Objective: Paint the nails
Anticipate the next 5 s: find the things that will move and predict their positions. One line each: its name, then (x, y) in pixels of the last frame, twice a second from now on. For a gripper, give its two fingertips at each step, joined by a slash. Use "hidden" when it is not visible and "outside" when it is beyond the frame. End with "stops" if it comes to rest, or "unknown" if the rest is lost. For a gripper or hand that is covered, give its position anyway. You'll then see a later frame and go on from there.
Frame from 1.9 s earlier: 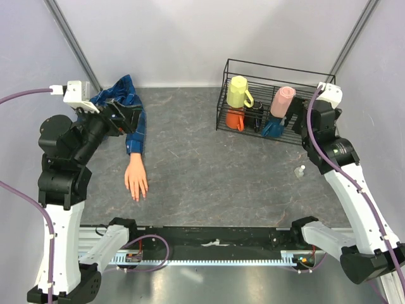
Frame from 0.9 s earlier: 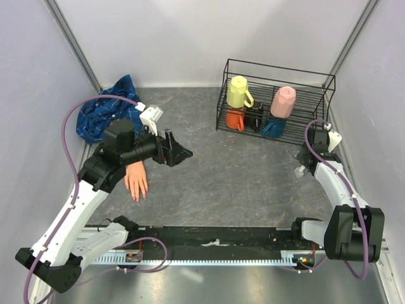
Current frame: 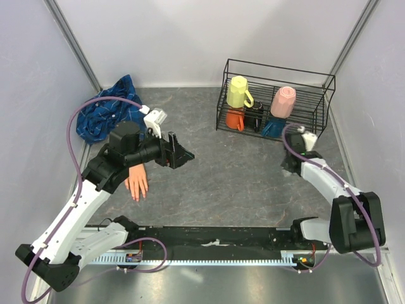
clear nail polish bottle: (287, 172) hidden hidden (216, 190) hidden (216, 190) (216, 190) (215, 190) (208, 181) (201, 170) (199, 172)
white brush cap: hidden hidden hidden (216, 186) hidden hidden hidden hidden (207, 175) (198, 166) (196, 167)
robot's left gripper: (180, 150)/(193, 155) (173, 157)/(185, 161) (174, 164)/(186, 166) (196, 180)/(208, 185) (216, 188)/(228, 195) (217, 183)/(228, 189) (214, 181)/(223, 186) (216, 183)/(220, 186) (209, 179)/(210, 179) (199, 162)/(200, 162) (196, 164)/(198, 164)
robot's right gripper: (290, 167)/(291, 167) (224, 182)/(226, 182) (211, 183)/(226, 183) (240, 162)/(262, 164) (249, 171)/(271, 172) (249, 174)/(270, 175) (248, 175)/(269, 176) (247, 177)/(267, 178) (235, 183)/(254, 179) (208, 190)/(219, 175) (198, 184)/(207, 169)

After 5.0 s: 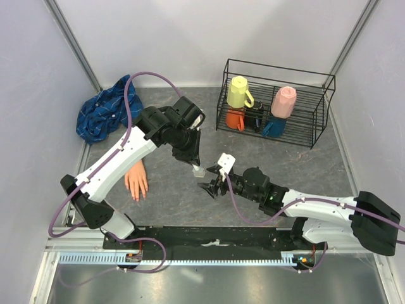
clear nail polish bottle: (199, 172) (198, 172) (197, 172) (196, 172) (202, 172) (202, 177) (201, 176) (205, 177) (204, 177) (204, 167) (205, 160)
white brush cap: (196, 167) (195, 167) (194, 167) (193, 168) (200, 166) (200, 170) (200, 168) (203, 168) (203, 167) (202, 157) (201, 152)
robot's left gripper: (196, 164)/(198, 164) (196, 163)/(197, 163) (194, 164)/(196, 164) (193, 165)/(195, 165) (186, 159)/(198, 163) (204, 164)/(207, 175) (202, 162)/(204, 175) (206, 162)/(208, 175) (206, 165)/(207, 170) (206, 162)/(206, 162) (200, 140)/(200, 140)
robot's right gripper: (198, 184)/(207, 169) (192, 180)/(197, 170) (191, 178)/(195, 171) (190, 176)/(192, 171) (194, 177)/(196, 172) (195, 184)/(196, 178) (195, 183)/(195, 178) (198, 184)/(198, 178) (198, 184)/(198, 178) (198, 176)/(199, 171) (196, 154)/(201, 150)

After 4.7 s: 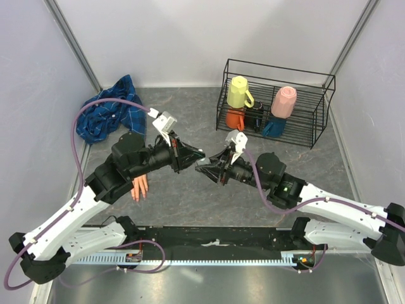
clear nail polish bottle: (204, 162) (205, 159) (208, 161) (211, 168) (209, 163) (208, 144) hidden (212, 158) (212, 163) (209, 166) (206, 144)
white brush cap: (201, 153) (202, 151) (204, 153) (209, 161) (209, 154) (207, 138) hidden (211, 150) (213, 153) hidden hidden
robot's left gripper: (202, 151)/(202, 151) (201, 139)/(201, 139) (189, 148)/(196, 159) (209, 157)/(212, 167) (214, 158)/(214, 158) (210, 132)/(210, 132) (200, 132)/(218, 139) (204, 151)/(210, 166) (212, 153)/(215, 167) (217, 156)/(218, 158) (210, 129)/(211, 130)
robot's right gripper: (197, 166)/(200, 161) (196, 152)/(201, 148) (202, 163)/(204, 158) (203, 176)/(203, 170) (201, 174)/(201, 168) (200, 146)/(204, 142) (201, 147)/(205, 143) (204, 163)/(205, 157) (204, 170)/(204, 164) (201, 174)/(201, 167) (198, 145)/(202, 141)

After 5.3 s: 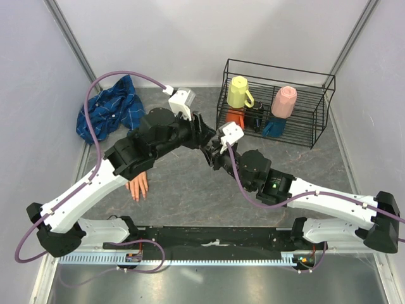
clear nail polish bottle: hidden (213, 155) (211, 159) (207, 153) (205, 142) (206, 141) (212, 144) (212, 147) (208, 139) hidden hidden
white brush cap: hidden (211, 148) (210, 150) (206, 142) hidden (202, 134) (211, 136) (211, 138) (207, 129) hidden hidden
robot's left gripper: (206, 129)/(215, 132) (195, 142)/(202, 152) (210, 149)/(213, 157) (210, 146)/(211, 148) (204, 129)/(207, 130) (194, 131)/(209, 140) (201, 137)/(206, 146) (211, 139)/(213, 145) (211, 134)/(211, 134) (209, 122)/(210, 122) (196, 123)/(209, 130)
robot's right gripper: (200, 144)/(205, 141) (204, 157)/(206, 151) (202, 167)/(203, 161) (200, 161)/(202, 156) (198, 142)/(203, 138) (194, 147)/(198, 142) (204, 152)/(205, 147) (204, 156)/(204, 151) (201, 149)/(201, 145) (200, 133)/(205, 130) (201, 145)/(204, 140)

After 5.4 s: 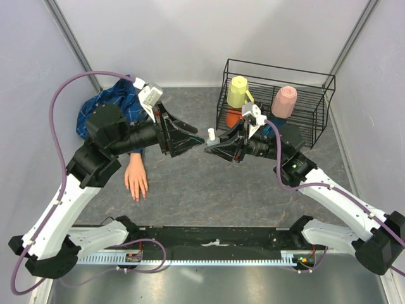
clear nail polish bottle: (213, 142) (214, 144) (212, 141) (209, 133) (206, 137) (210, 140) (210, 143) (209, 142) (208, 136) (208, 134) (206, 141)
robot's left gripper: (198, 130)/(204, 138) (210, 134)/(212, 140) (214, 134)/(215, 136) (210, 123)/(210, 123) (205, 121)/(219, 126) (197, 127)/(203, 134) (207, 132)/(210, 136) (210, 131)/(211, 134) (207, 123)/(207, 123) (204, 123)/(217, 126) (193, 125)/(202, 131)
robot's right gripper: (206, 149)/(207, 144) (206, 153)/(206, 147) (206, 152)/(205, 147) (199, 137)/(204, 133) (196, 142)/(200, 138) (203, 146)/(205, 142) (202, 151)/(203, 146) (202, 151)/(202, 146) (196, 140)/(200, 136) (197, 143)/(201, 138) (200, 147)/(202, 143)

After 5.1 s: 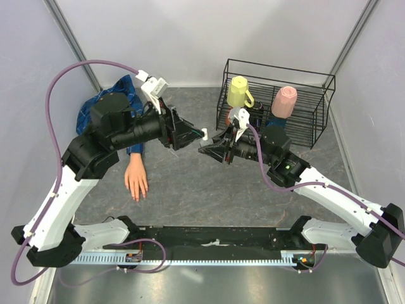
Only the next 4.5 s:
clear nail polish bottle: (206, 142) (205, 147) (204, 149) (204, 151) (204, 151) (204, 151) (203, 148) (203, 145) (207, 149) (216, 151)
white brush cap: (204, 134) (203, 139) (203, 142) (202, 145) (202, 145) (201, 144) (197, 139) (193, 136) (176, 132) hidden
robot's left gripper: (194, 126)/(203, 132) (203, 129)/(208, 131) (199, 133)/(207, 136) (201, 135)/(206, 138) (201, 139)/(206, 142) (202, 140)/(204, 141) (200, 138)/(202, 139) (192, 131)/(194, 131) (178, 120)/(180, 121) (153, 145)/(156, 145)
robot's right gripper: (200, 149)/(202, 144) (199, 153)/(201, 149) (199, 156)/(200, 151) (199, 159)/(200, 153) (199, 159)/(200, 153) (199, 158)/(200, 153) (198, 156)/(199, 151) (198, 152)/(200, 147) (201, 156)/(203, 151) (210, 159)/(212, 154)

